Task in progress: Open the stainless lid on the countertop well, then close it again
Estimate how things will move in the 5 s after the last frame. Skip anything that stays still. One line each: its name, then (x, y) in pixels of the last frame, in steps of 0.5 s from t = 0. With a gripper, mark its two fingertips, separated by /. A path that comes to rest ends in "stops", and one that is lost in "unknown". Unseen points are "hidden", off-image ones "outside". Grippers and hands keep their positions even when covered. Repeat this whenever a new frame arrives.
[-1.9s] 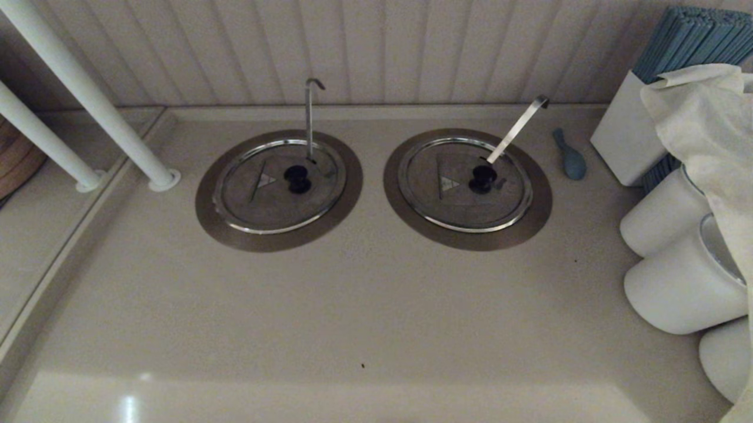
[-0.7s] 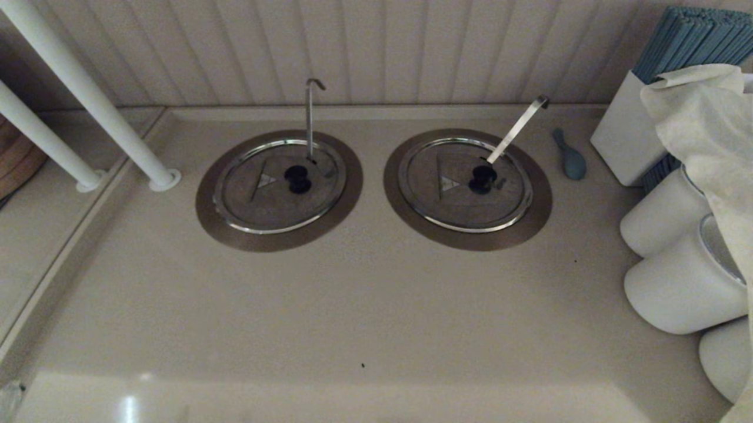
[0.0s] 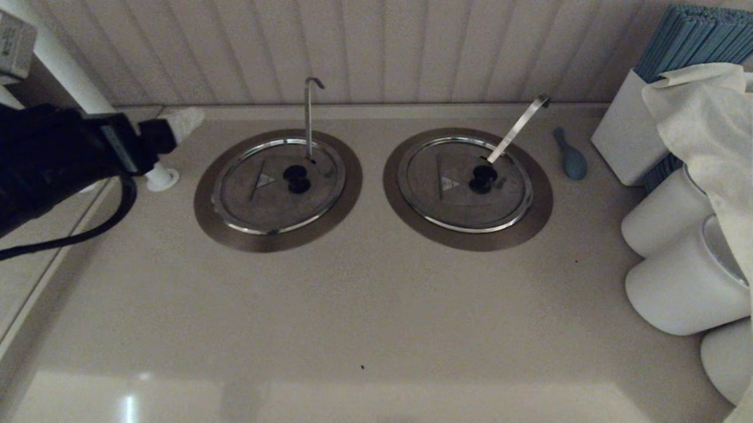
robot's left gripper: (130, 118)/(206, 116) (234, 129)/(275, 129) (264, 148)/(266, 148) (262, 164)/(295, 166) (262, 172)/(308, 171) (267, 183)/(317, 181) (266, 175)/(318, 172) (267, 181)/(318, 179) (260, 180)/(312, 178) (255, 177)/(307, 175) (245, 166)/(299, 163)

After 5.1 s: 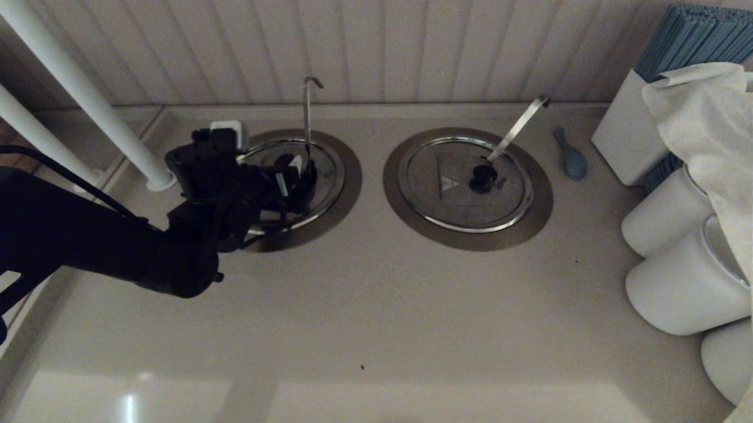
hinged stainless lid with black knob: (277, 173) (264, 168) (251, 165) (232, 161) (223, 170) stops
robot's left gripper: (242, 164)/(297, 161) (221, 153)/(276, 148) (198, 147)/(255, 143) (146, 139)/(205, 131) (111, 109)/(174, 96) (180, 95)/(240, 78) (253, 121)/(307, 114) (284, 139)/(332, 136) (295, 137)/(339, 134) (316, 133)/(321, 133) (312, 131)/(315, 131)

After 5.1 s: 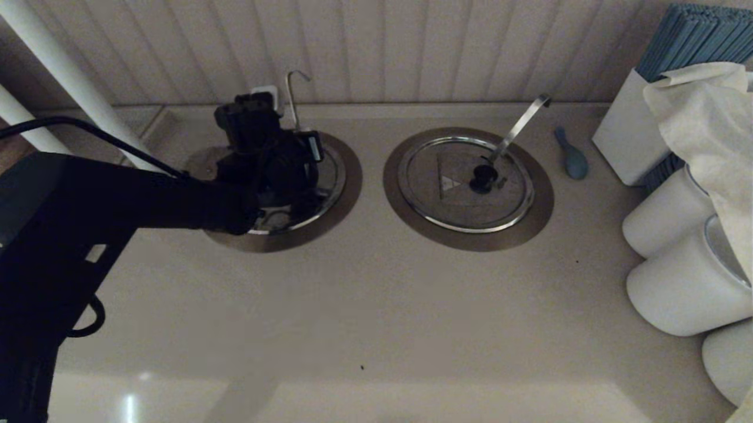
steel ladle with hooked handle: (296, 127) (270, 110) (262, 94) (265, 103) (267, 104) (268, 104) (269, 114) (248, 119) (256, 120) (272, 120) (251, 131)
robot's left gripper: (309, 135)/(312, 134) (279, 99)/(282, 98) (273, 84)/(276, 83) (277, 96)/(280, 96) (251, 110)/(254, 111) (270, 98)/(273, 98) (281, 115)/(284, 115) (255, 117)/(258, 117) (279, 115)/(282, 115) (288, 119)/(291, 119) (266, 134)/(269, 134)

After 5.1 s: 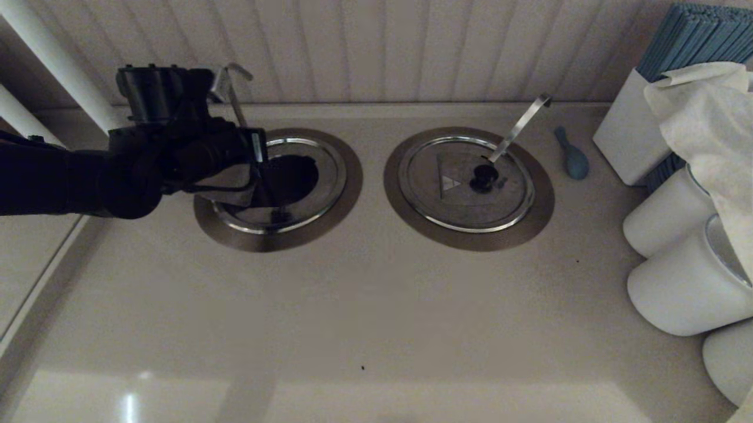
steel ladle with hooked handle: (247, 133) (255, 124) (278, 129) (284, 131) (287, 134) (288, 133) (293, 131) (301, 128) (318, 135) (331, 141) (331, 141)
robot's left gripper: (261, 135)/(264, 135) (261, 121)/(264, 120) (294, 132)/(297, 132) (297, 139)/(300, 139) (297, 146)/(300, 147) (302, 149)/(305, 149) (274, 136)/(277, 136) (277, 142)/(303, 143) (271, 136)/(315, 137) (214, 115)/(268, 113) (151, 133)/(211, 128)

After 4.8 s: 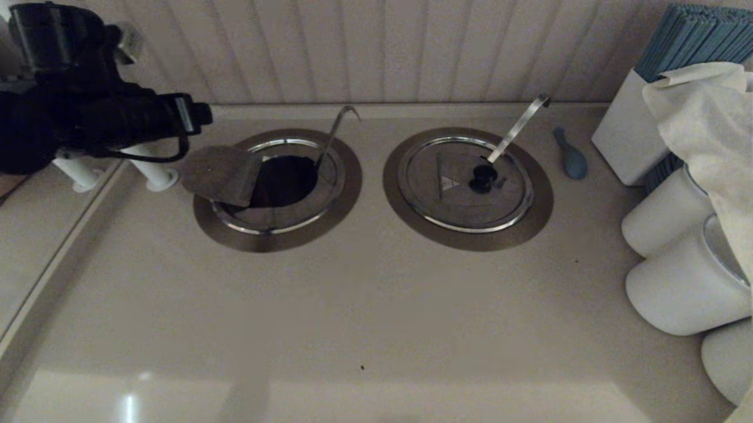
hinged stainless lid with black knob: (220, 175) (220, 175) (220, 175) (224, 172) (246, 166) (273, 172) (286, 179) stops
robot's left gripper: (160, 118)/(221, 113) (156, 147)/(212, 135) (169, 165)/(218, 144) (199, 171)/(244, 147) (223, 160)/(269, 134) (255, 167)/(303, 142) (290, 179)/(342, 159) (304, 171)/(357, 172) (305, 147)/(359, 146) (304, 146)/(355, 145) (286, 135)/(337, 129)

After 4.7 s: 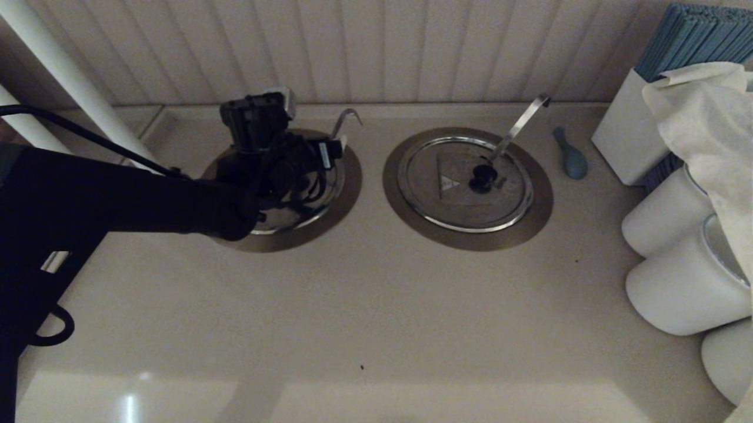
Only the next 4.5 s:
steel ladle with hooked handle: (331, 141) (322, 133) (314, 125) stops
robot's left gripper: (295, 142)/(346, 139) (281, 132)/(332, 125) (271, 128)/(321, 119) (263, 132)/(313, 124) (276, 139)/(326, 130) (247, 117)/(299, 107) (97, 162)/(101, 161) outside outside outside

